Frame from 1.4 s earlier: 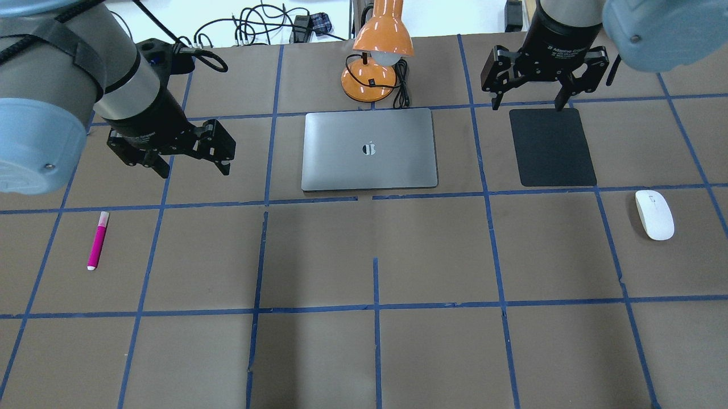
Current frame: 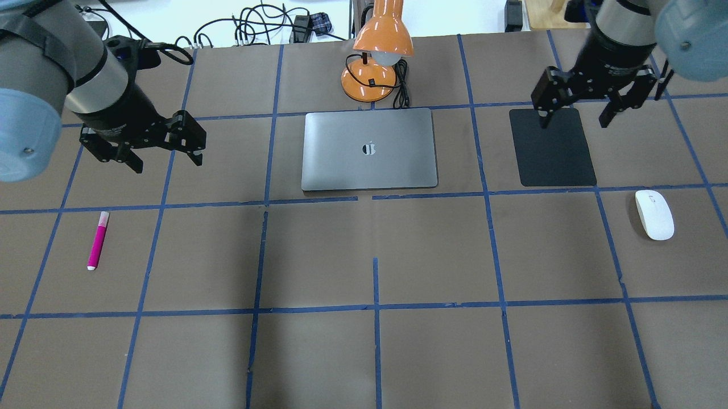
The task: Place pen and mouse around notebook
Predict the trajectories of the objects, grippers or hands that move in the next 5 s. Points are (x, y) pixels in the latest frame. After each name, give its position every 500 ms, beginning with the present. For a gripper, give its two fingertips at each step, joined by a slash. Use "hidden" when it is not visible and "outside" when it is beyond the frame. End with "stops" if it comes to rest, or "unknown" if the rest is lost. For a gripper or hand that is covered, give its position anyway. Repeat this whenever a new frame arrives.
pink marker pen: (98, 241) (98, 241) (98, 241) (98, 241) (98, 241) (98, 241) (95, 241) (87, 241) (98, 207) (177, 188) (263, 193)
white computer mouse: (654, 215) (654, 215) (654, 215) (654, 215) (654, 209) (655, 188) (639, 165) (583, 136) (553, 147) (547, 154) (546, 155)
robot's left gripper: (128, 170)/(182, 162) (59, 188)/(108, 181) (52, 214)/(96, 210) (60, 234)/(101, 229) (72, 237)/(110, 233) (79, 238)/(113, 235) (91, 239)/(106, 238) (82, 237)/(89, 237) (95, 211)/(103, 209) (176, 189)/(183, 185) (266, 195)/(270, 189)
robot's right gripper: (575, 140)/(628, 140) (651, 181)/(699, 179) (647, 205)/(690, 206) (634, 217)/(676, 219) (632, 220)/(672, 222) (636, 215)/(662, 216) (630, 160)/(659, 158) (551, 139)/(577, 138) (536, 154)/(560, 153) (531, 157)/(562, 156) (532, 131)/(574, 129)

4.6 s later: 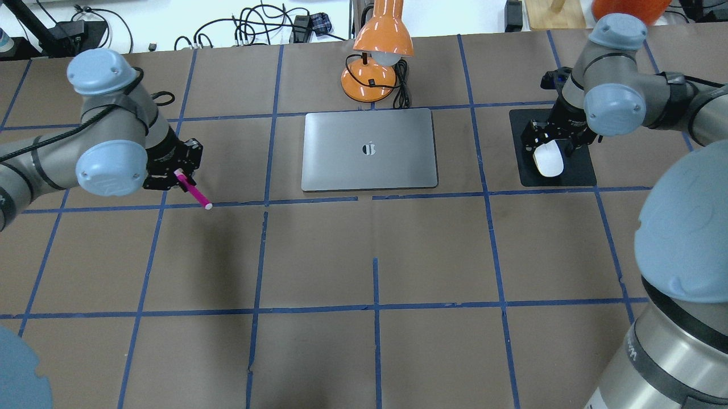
pink marker pen: (188, 185) (275, 194) (327, 204) (355, 210) (370, 218) (372, 234) (372, 253) (371, 260) stops
robot's left gripper: (189, 189)/(195, 184) (277, 197)/(281, 190) (323, 210)/(326, 203) (357, 216)/(358, 210) (368, 220)/(369, 213) (368, 225)/(369, 212) (349, 221)/(365, 186) (306, 190)/(340, 165) (235, 156)/(279, 143) (155, 135)/(206, 132) (153, 140)/(209, 139)
robot's right gripper: (530, 154)/(564, 153) (532, 126)/(574, 124) (548, 115)/(602, 111) (521, 105)/(580, 101) (492, 113)/(550, 109) (491, 115)/(548, 111) (493, 119)/(550, 116) stops

